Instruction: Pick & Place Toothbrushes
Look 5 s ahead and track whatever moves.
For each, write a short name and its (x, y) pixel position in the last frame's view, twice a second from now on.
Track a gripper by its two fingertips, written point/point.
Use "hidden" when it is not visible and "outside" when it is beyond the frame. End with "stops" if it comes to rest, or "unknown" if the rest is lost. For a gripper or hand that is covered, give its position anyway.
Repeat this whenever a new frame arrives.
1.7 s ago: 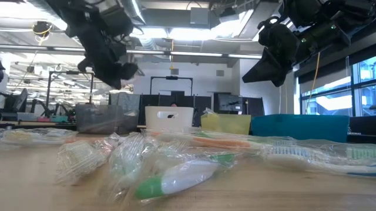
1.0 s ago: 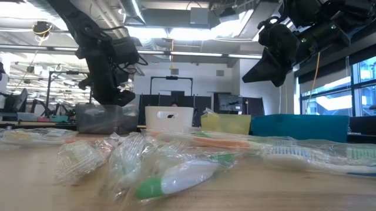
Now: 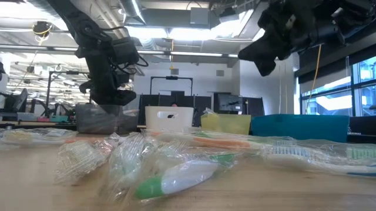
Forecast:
wrapped purple toothbrush: (222, 134) (222, 134) (222, 134) (222, 134) (222, 134) (222, 134) (222, 134) (232, 134) (233, 128) (224, 117) (215, 106)
wrapped blue toothbrush: (242, 138) (242, 138) (242, 138) (242, 138) (242, 138) (242, 138) (242, 138) (242, 138) (238, 133) (235, 130) (241, 137)
robot's left gripper: (110, 114)/(117, 116) (112, 106)/(122, 110) (115, 97)/(123, 100) (122, 90)/(130, 90) (118, 96)/(126, 94) (121, 91)/(130, 87) stops
robot's right gripper: (239, 55)/(238, 57) (240, 47)/(234, 55) (238, 74)/(232, 77) (249, 113)/(240, 111) (238, 135)/(228, 132) (240, 149)/(232, 146) (242, 150)/(238, 149) (251, 144)/(250, 143) (258, 129)/(256, 128) (245, 118)/(244, 117) (235, 110)/(234, 108)

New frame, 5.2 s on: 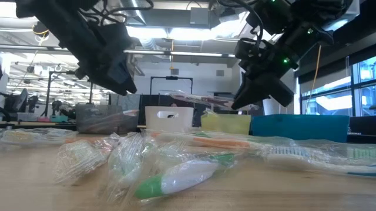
wrapped purple toothbrush: (211, 101) (207, 88) (223, 53) (225, 52) (218, 37) (213, 33) (209, 39) (206, 45) (201, 49) (196, 53) (183, 59)
robot's left gripper: (127, 95)/(136, 93) (153, 92)/(162, 89) (181, 78)/(186, 73) (191, 66)/(195, 62) (197, 48)/(199, 41) (198, 45)/(199, 38) (198, 39)/(200, 31) (199, 31)/(200, 26) (199, 29)/(199, 29) (193, 38)/(193, 38) (174, 43)/(174, 42)
robot's right gripper: (233, 107)/(233, 106) (227, 97)/(227, 96) (236, 62)/(236, 62) (240, 72)/(240, 72) (230, 46)/(230, 47) (217, 59)/(217, 60) (213, 65)/(213, 66) (213, 63)/(213, 64) (212, 63)/(213, 64) (212, 64)/(215, 70) (213, 72)/(217, 78)

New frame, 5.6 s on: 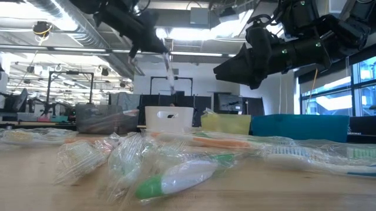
wrapped purple toothbrush: (169, 66) (168, 81) (167, 101) (167, 105) (166, 110) (166, 114) (168, 117) stops
robot's left gripper: (167, 53)/(167, 53) (170, 73)/(170, 73) (171, 91)/(171, 91) (165, 96)/(165, 96) (167, 105)/(168, 105) (167, 104)/(170, 104) (165, 105)/(172, 103) (162, 99)/(168, 98) (166, 87)/(170, 86) (168, 77)/(171, 73) (167, 78)/(171, 73)
robot's right gripper: (214, 72)/(216, 78) (214, 73)/(216, 78) (214, 74)/(216, 79) (214, 75)/(216, 79) (214, 75)/(216, 80) (215, 76)/(216, 80) (215, 75)/(216, 81) (210, 76)/(210, 79) (214, 73)/(213, 75) (244, 73)/(235, 78) (265, 108)/(253, 116)

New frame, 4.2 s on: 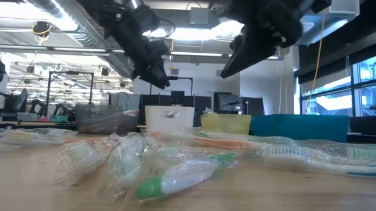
wrapped blue toothbrush: (244, 139) (244, 139) (244, 139) (244, 139) (244, 139) (246, 139) (256, 139) (248, 118) (233, 96) (216, 88) (222, 89)
robot's left gripper: (165, 88)/(169, 86) (168, 78)/(172, 73) (166, 76)/(170, 71) (154, 84)/(158, 80) (153, 84)/(158, 80) (152, 85)/(156, 82) (146, 91)/(150, 88) (143, 93)/(146, 90) (135, 97)/(136, 92) (117, 98)/(116, 91) (100, 103)/(98, 96)
robot's right gripper: (226, 75)/(223, 76) (252, 79)/(242, 87) (267, 116)/(257, 123) (272, 138)/(268, 143) (269, 148)/(270, 149) (277, 152)/(277, 151) (281, 150)/(280, 150) (280, 125)/(280, 125) (257, 103)/(257, 103) (233, 96)/(233, 96) (231, 96)/(231, 96)

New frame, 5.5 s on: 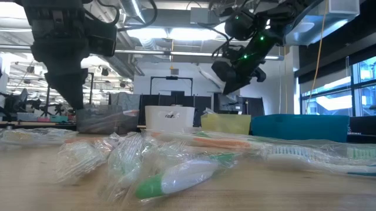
wrapped blue toothbrush: (218, 85) (218, 105) (221, 112) (220, 115) (219, 117) stops
wrapped orange toothbrush: (68, 139) (68, 139) (68, 139) (68, 139) (68, 139) (68, 139) (68, 139) (68, 139) (69, 138) (74, 134) (88, 115)
robot's left gripper: (79, 109)/(79, 100) (78, 110)/(78, 102) (78, 110)/(77, 102) (81, 110)/(78, 103) (74, 115)/(73, 105) (71, 125)/(71, 120) (75, 137)/(70, 139) (68, 142)/(63, 146) (70, 144)/(69, 145) (73, 141)/(73, 142) (89, 117)/(89, 117)
robot's right gripper: (225, 94)/(226, 94) (225, 113)/(226, 113) (229, 121)/(229, 121) (229, 124)/(230, 124) (226, 118)/(232, 118) (236, 93)/(242, 94) (244, 85)/(248, 86) (245, 86)/(250, 87) (251, 91)/(255, 92) (259, 92)/(260, 92) (279, 109)/(279, 108)

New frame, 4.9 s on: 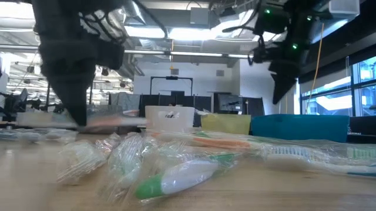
wrapped orange toothbrush: (83, 121) (109, 90) (127, 70) (117, 78) (113, 97) (110, 110) (108, 113) (107, 115) stops
robot's left gripper: (83, 125)/(83, 125) (110, 89)/(111, 88) (122, 74)/(123, 74) (110, 80)/(112, 80) (109, 100)/(110, 101) (105, 107)/(106, 108) (104, 110)/(105, 111) (103, 111)/(105, 114) (100, 109)/(107, 114) (108, 91)/(116, 93) (112, 78)/(117, 75)
robot's right gripper: (274, 103)/(275, 103) (290, 121)/(290, 121) (289, 116)/(289, 116) (276, 104)/(276, 104) (276, 104)/(276, 104) (276, 104)/(276, 104) (276, 104)/(276, 104) (276, 104)/(276, 104) (255, 87)/(255, 88) (228, 75)/(229, 77) (232, 82)/(231, 81)

